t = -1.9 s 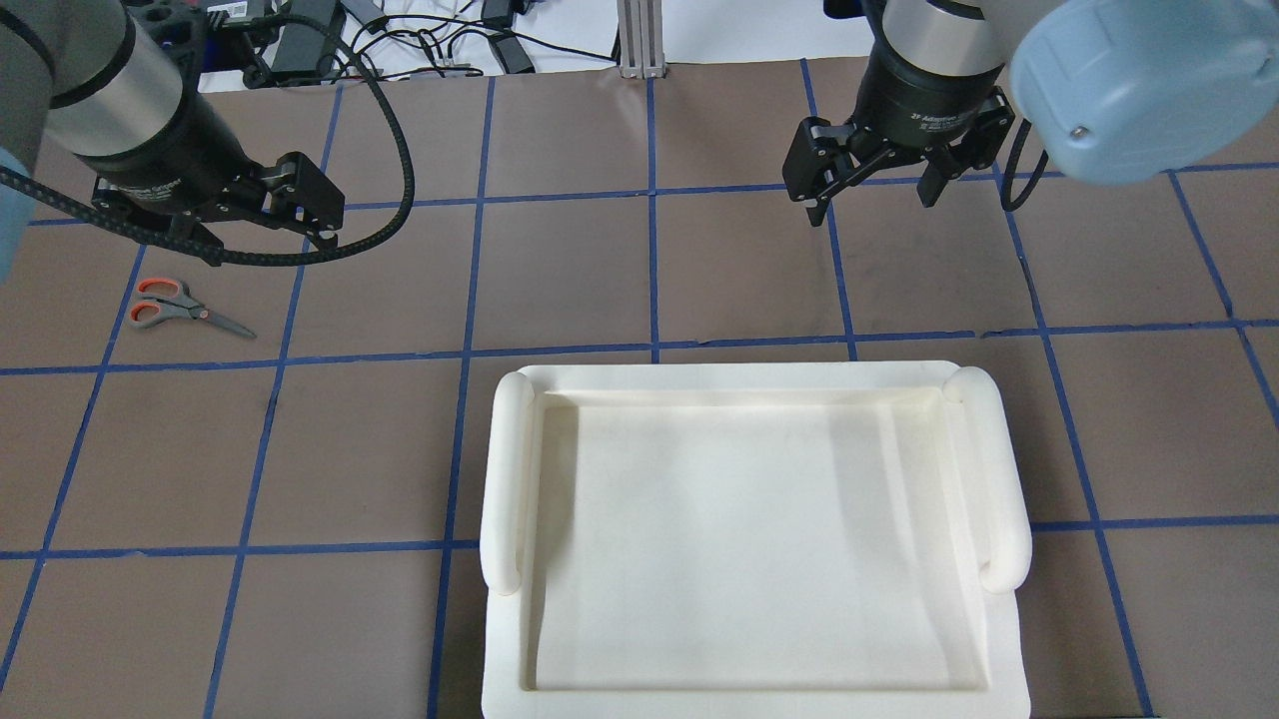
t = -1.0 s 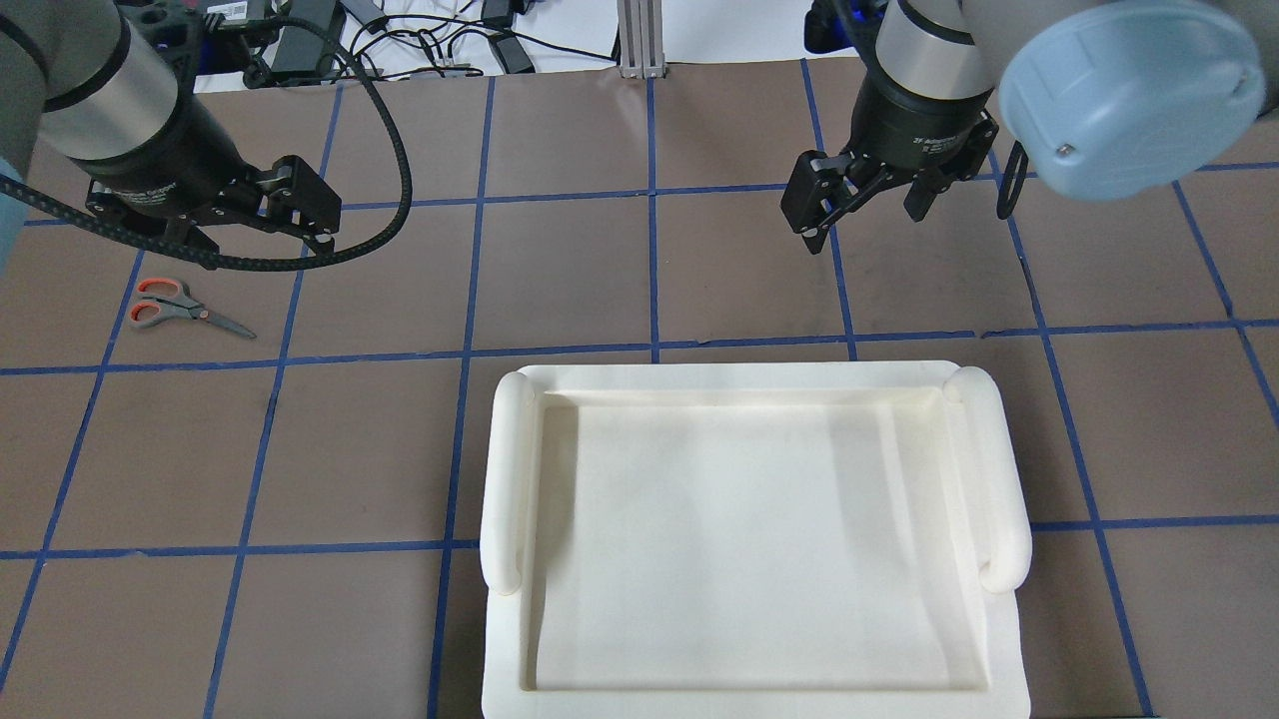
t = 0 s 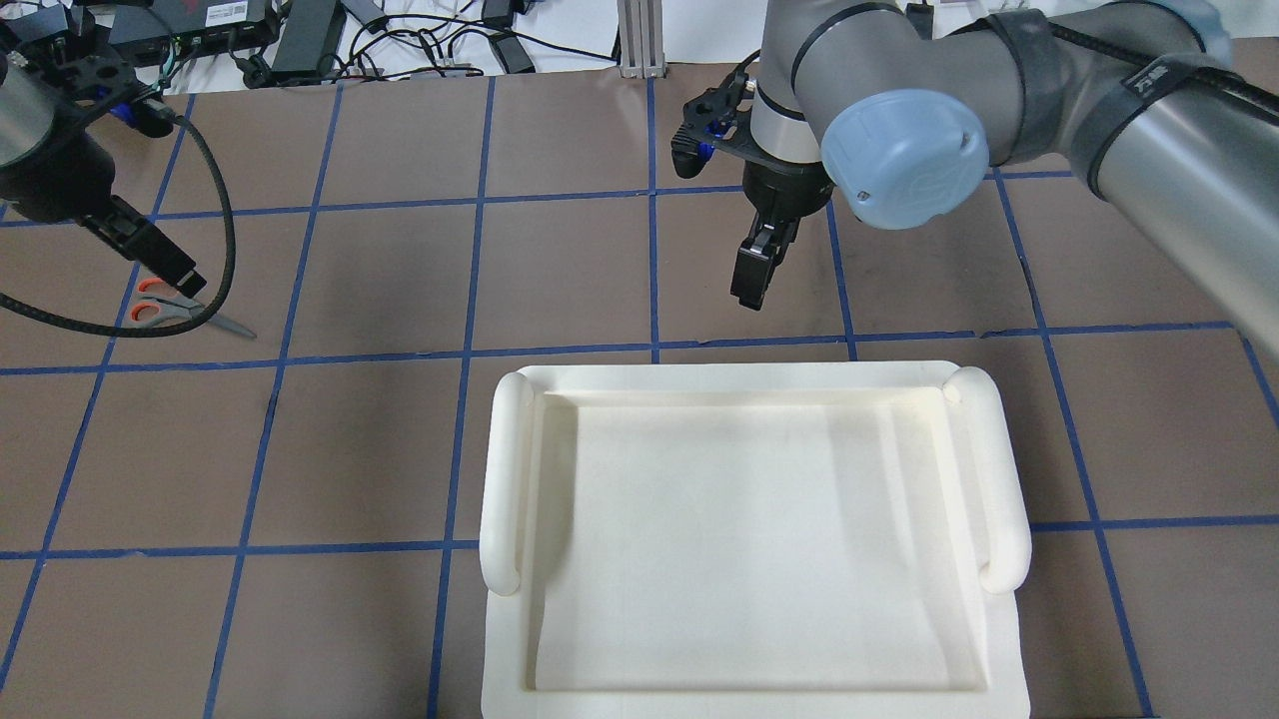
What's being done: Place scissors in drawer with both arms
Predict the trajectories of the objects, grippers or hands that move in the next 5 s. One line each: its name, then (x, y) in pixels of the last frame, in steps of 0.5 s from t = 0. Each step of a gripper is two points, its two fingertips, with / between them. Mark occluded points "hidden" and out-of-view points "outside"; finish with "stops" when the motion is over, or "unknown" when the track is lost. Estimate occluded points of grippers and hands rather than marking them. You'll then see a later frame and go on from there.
orange-handled scissors: (184, 310) (184, 310) (184, 310) (184, 310) (184, 310) (184, 310) (184, 310) (184, 309) (184, 306) (188, 294) (195, 270)
robot's left gripper: (150, 241)/(218, 279) (117, 238)/(153, 293) (132, 232)/(139, 297) (167, 235)/(155, 299) (192, 241)/(168, 301) (208, 256)/(182, 313) (202, 270)/(179, 320) (202, 270)/(182, 316) (204, 284)/(193, 309) (208, 270)/(199, 291) (215, 236)/(205, 258)
robot's right gripper: (753, 302)/(789, 241) (740, 313)/(766, 250) (746, 340)/(770, 279) (754, 342)/(770, 278) (749, 335)/(758, 269) (755, 340)/(762, 273) (779, 324)/(782, 251) (755, 329)/(755, 259) (739, 357)/(733, 291) (720, 372)/(718, 310) (723, 388)/(720, 329)

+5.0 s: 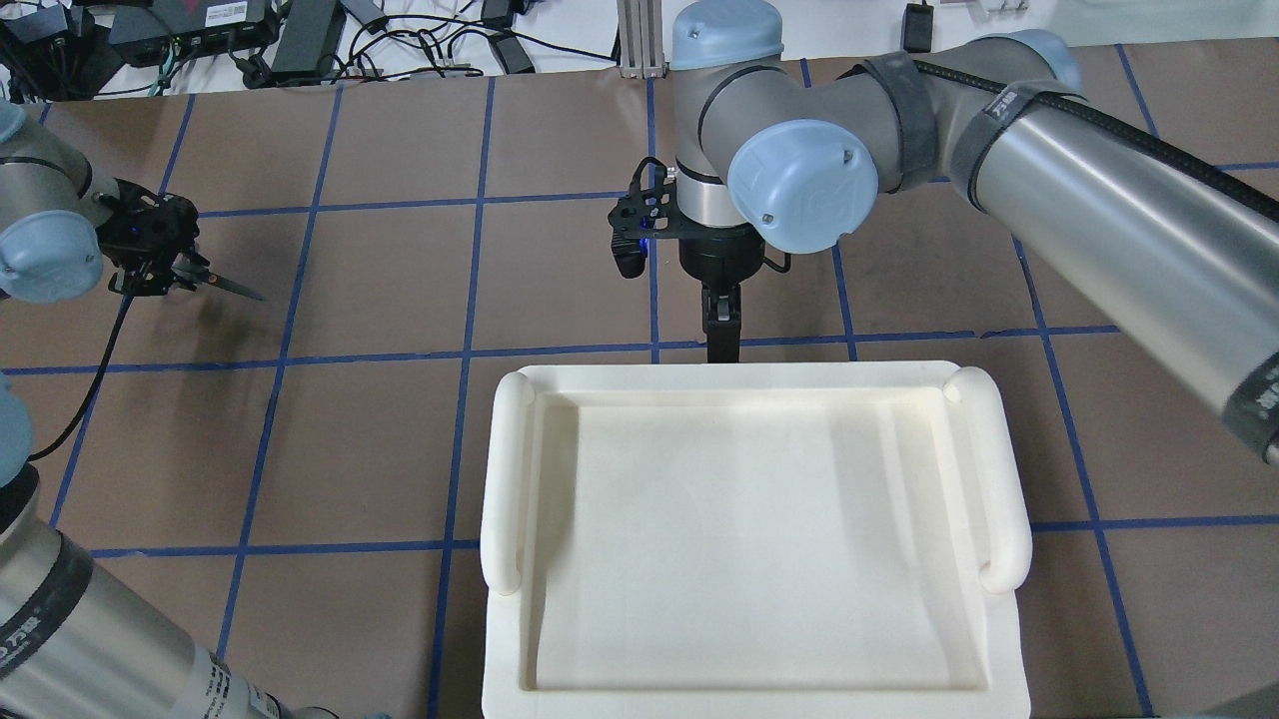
orange-handled scissors: (194, 272) (221, 217) (231, 200) (243, 205) (251, 208) (253, 208) (264, 210) (268, 210) (274, 214) stops
wooden drawer with white handle: hidden hidden hidden hidden hidden (717, 455) (716, 441) (713, 421) (713, 390) (715, 369) (713, 346)
robot's left gripper: (214, 237)/(204, 259) (229, 196)/(218, 219) (229, 175)/(217, 198) (240, 181)/(226, 204) (252, 182)/(239, 206) (257, 183)/(245, 207) (268, 186)/(256, 209) (275, 184)/(263, 208) (279, 188)/(268, 211) (284, 194)/(272, 218) (289, 197)/(277, 220)
robot's right gripper: (723, 388)/(720, 328) (724, 397)/(722, 339) (726, 405)/(723, 348) (724, 406)/(721, 350) (723, 402)/(720, 346) (718, 387)/(715, 330) (716, 372)/(713, 314) (711, 344)/(708, 287) (711, 317)/(709, 260) (714, 289)/(713, 231) (710, 263)/(709, 205)

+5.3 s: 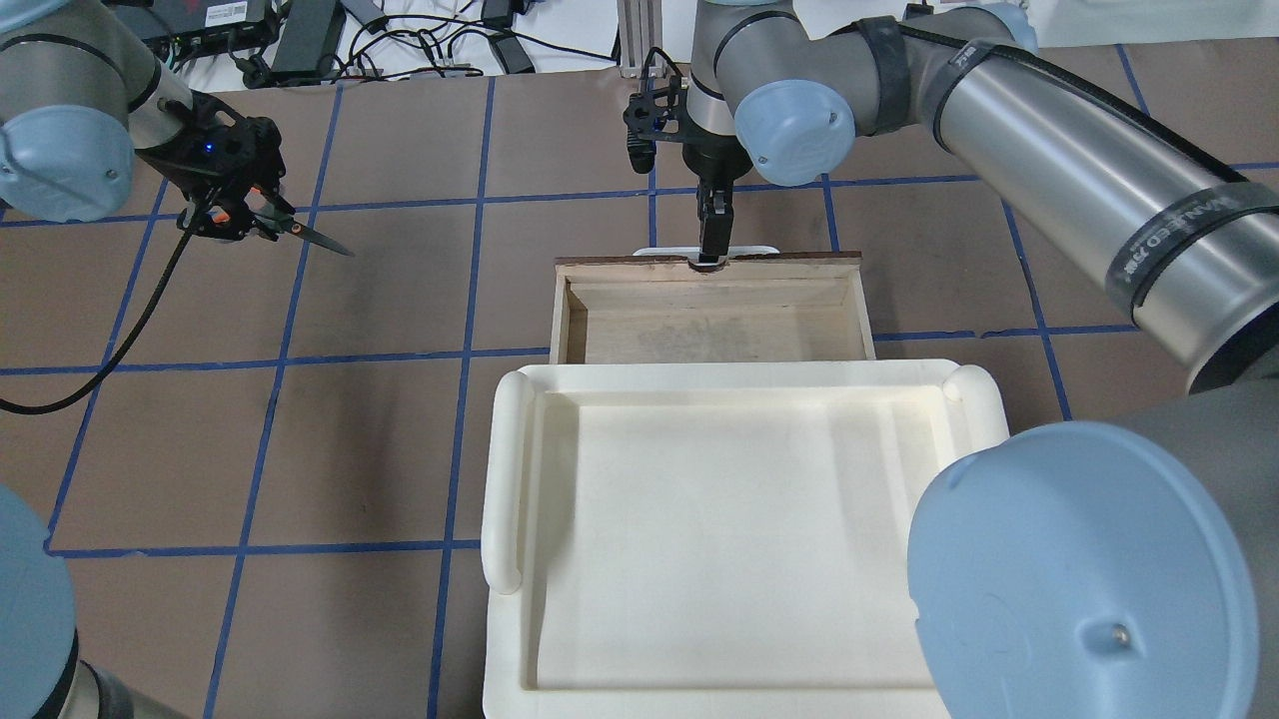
orange-handled scissors: (280, 222) (283, 223) (300, 219) (328, 215) (400, 214) (543, 236) (612, 283) (645, 317) (658, 345) stops
robot's left gripper: (290, 199)/(278, 222) (291, 200)/(279, 223) (296, 199)/(283, 223) (331, 189)/(319, 213) (439, 186)/(426, 210) (539, 201)/(527, 227) (610, 241)/(599, 268) (654, 274)/(644, 301) (676, 281)/(663, 321) (644, 194)/(636, 279) (478, 111)/(531, 177)
robot's right gripper: (709, 259)/(708, 201) (708, 256)/(707, 198) (719, 234)/(718, 173) (799, 189)/(803, 119) (875, 197)/(883, 117) (880, 208)/(912, 132) (873, 201)/(940, 145) (871, 201)/(961, 169) (884, 194)/(985, 175) (898, 192)/(1002, 175) (895, 193)/(999, 178)

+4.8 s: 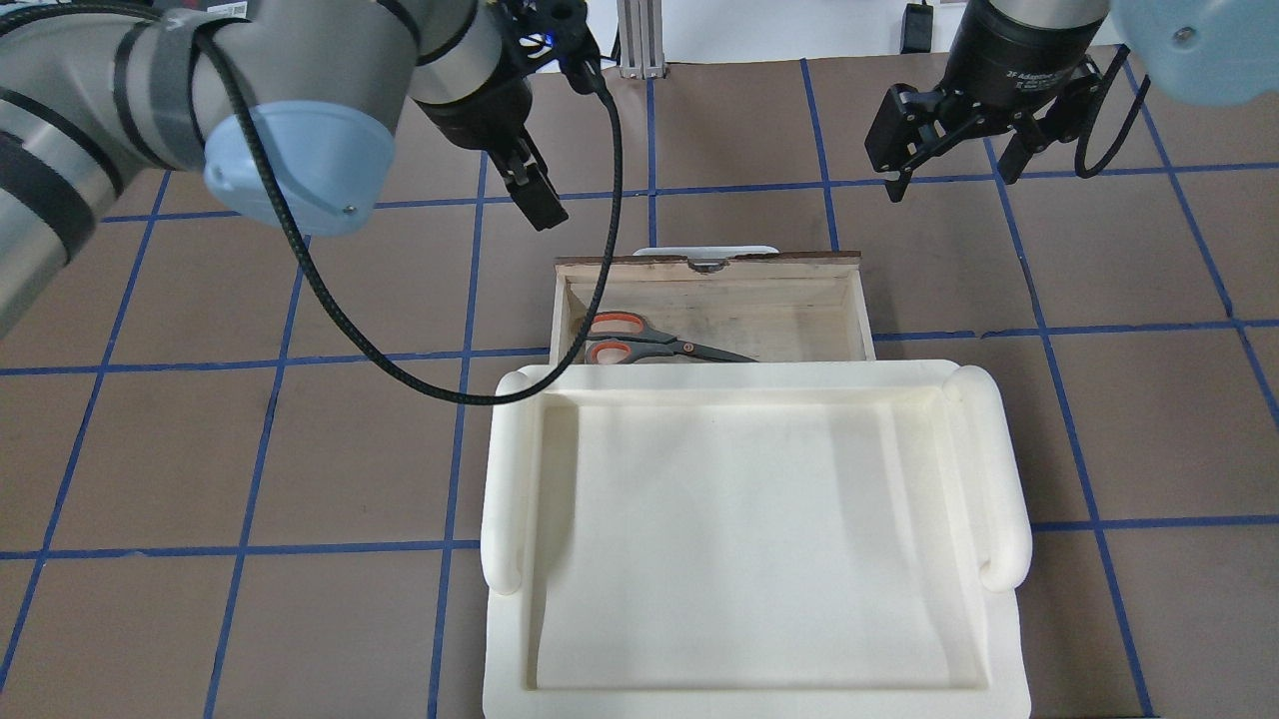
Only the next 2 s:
robot's left gripper: (533, 131)/(569, 207) (382, 104)/(462, 132) (274, 131)/(364, 134) (242, 178)/(333, 166) (234, 190)/(326, 176)

